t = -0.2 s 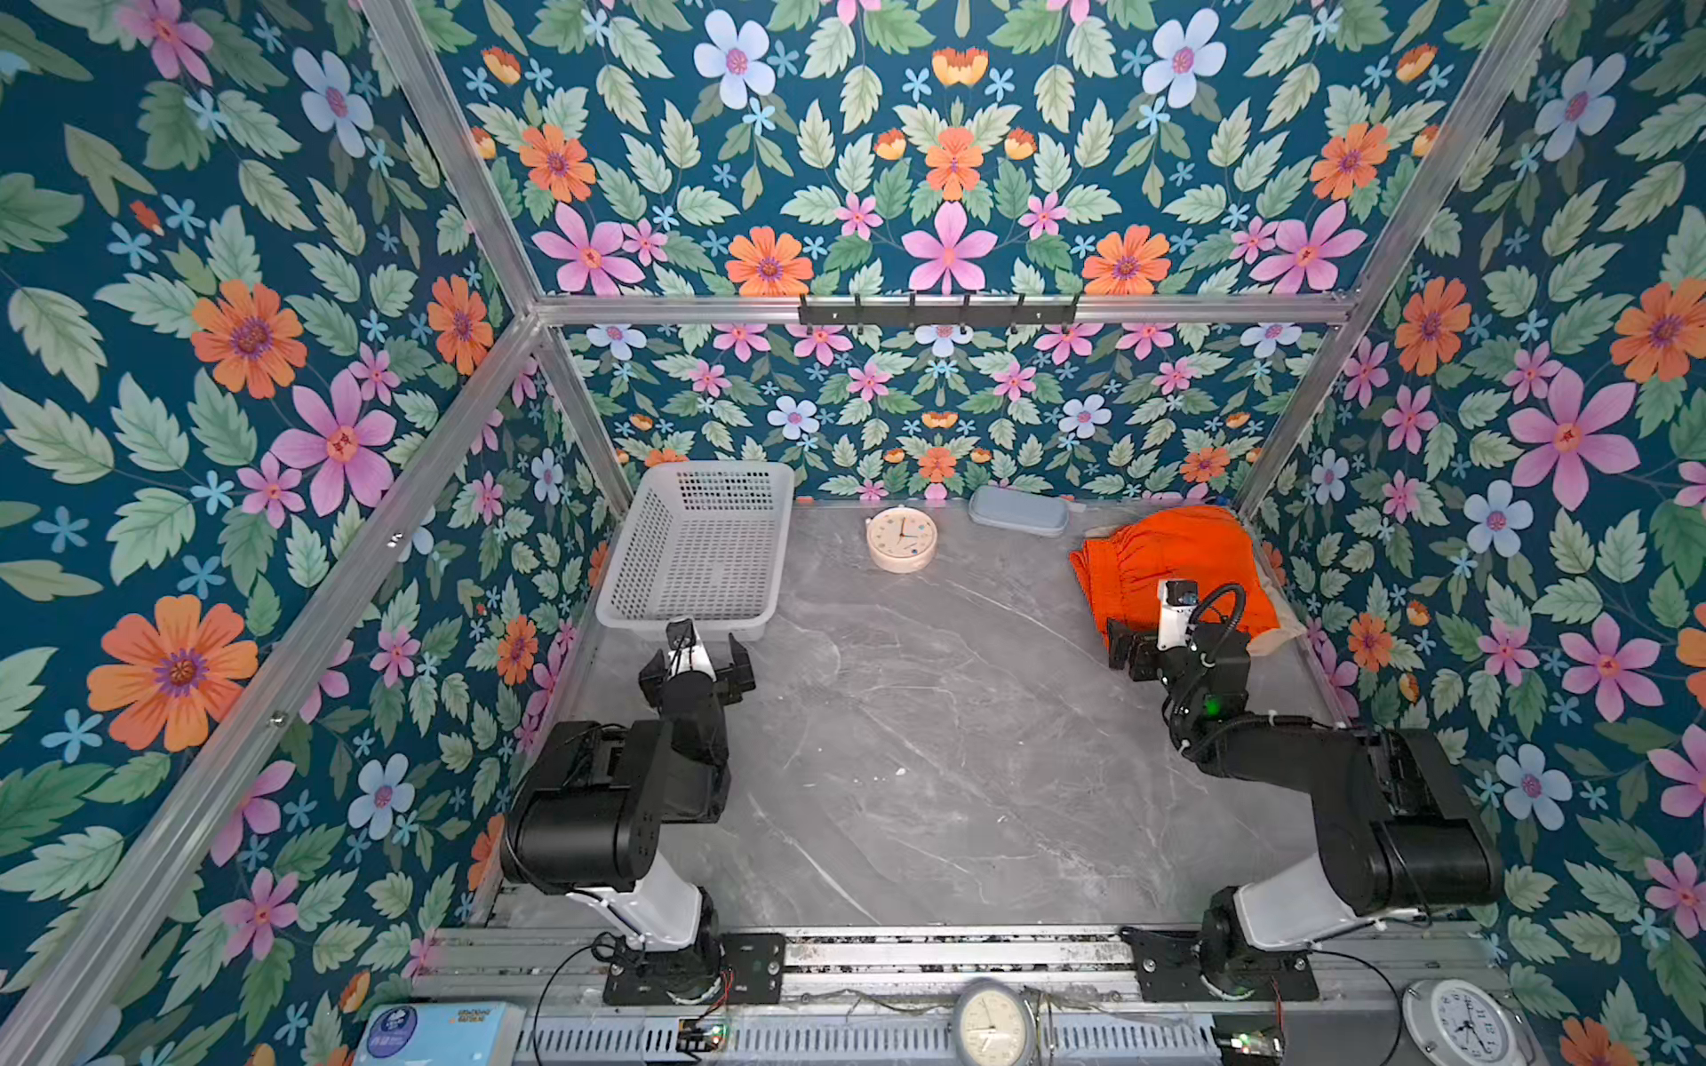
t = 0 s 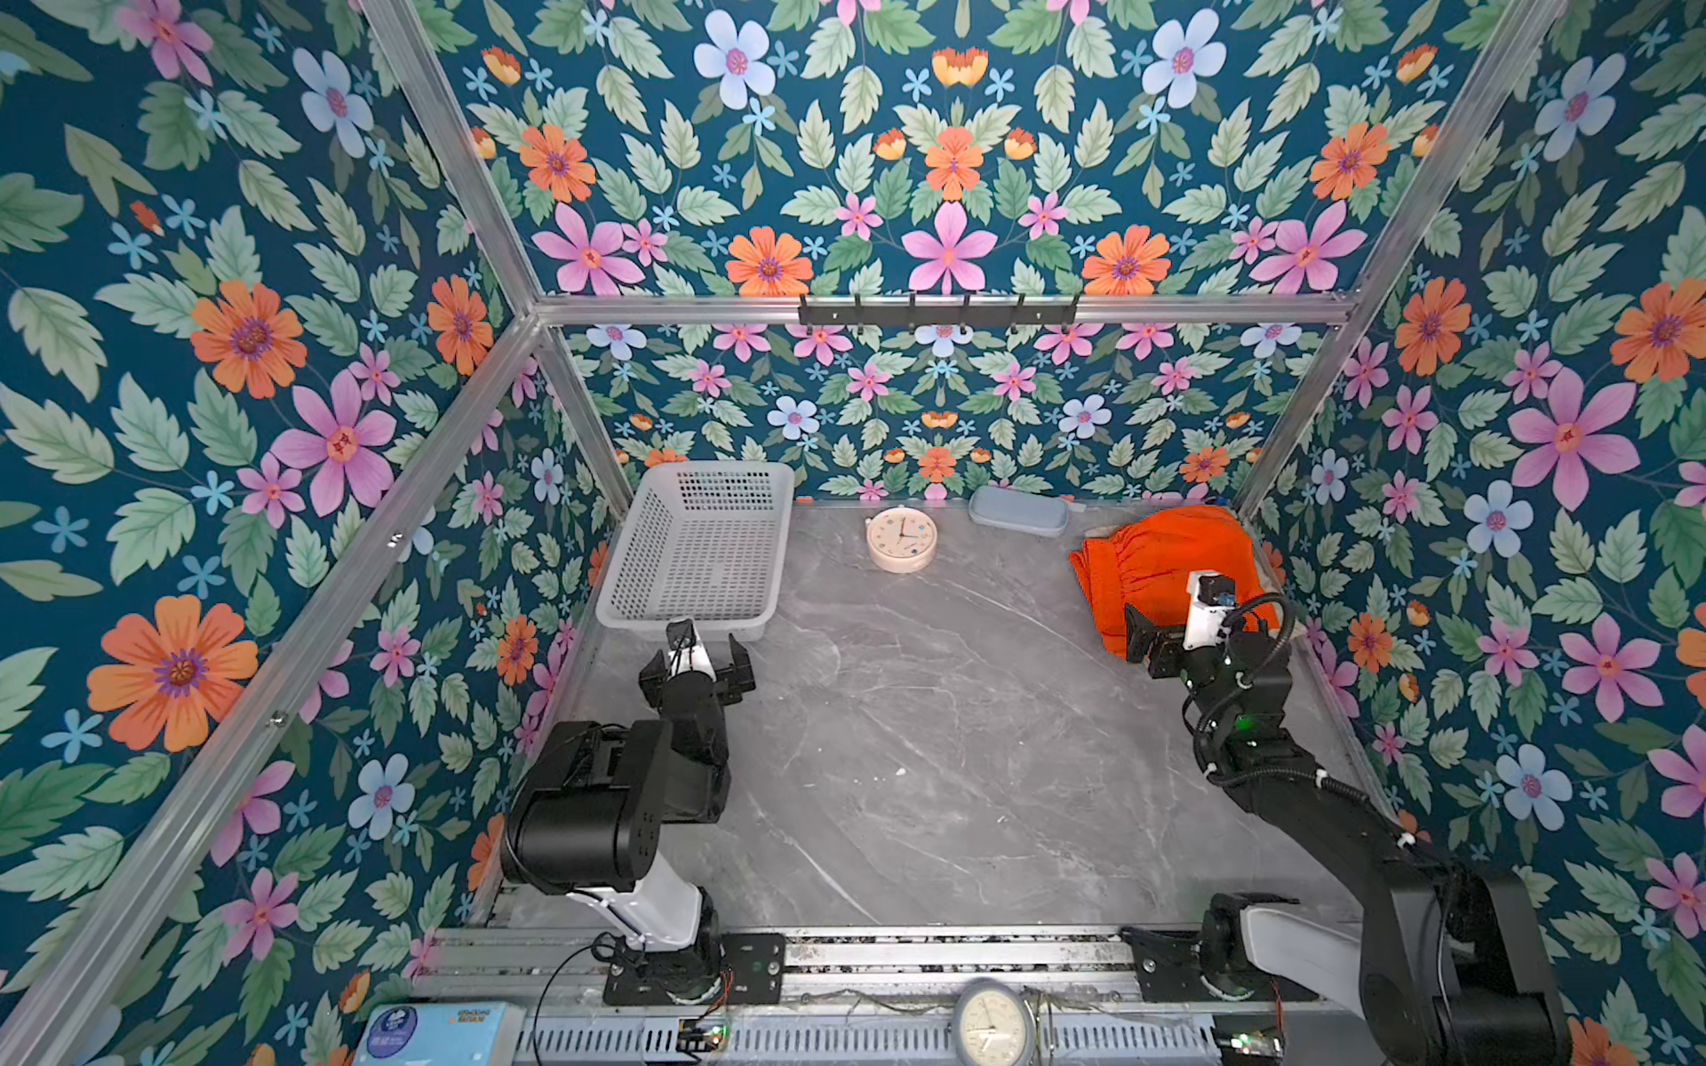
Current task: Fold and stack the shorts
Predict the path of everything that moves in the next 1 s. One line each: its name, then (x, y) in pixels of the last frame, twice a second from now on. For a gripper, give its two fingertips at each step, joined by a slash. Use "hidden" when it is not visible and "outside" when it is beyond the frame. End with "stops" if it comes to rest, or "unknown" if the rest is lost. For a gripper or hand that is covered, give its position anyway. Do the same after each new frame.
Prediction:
robot's right gripper: (1128, 606)/(1193, 601) (1126, 658)/(1187, 660) (1128, 656)/(1190, 658)

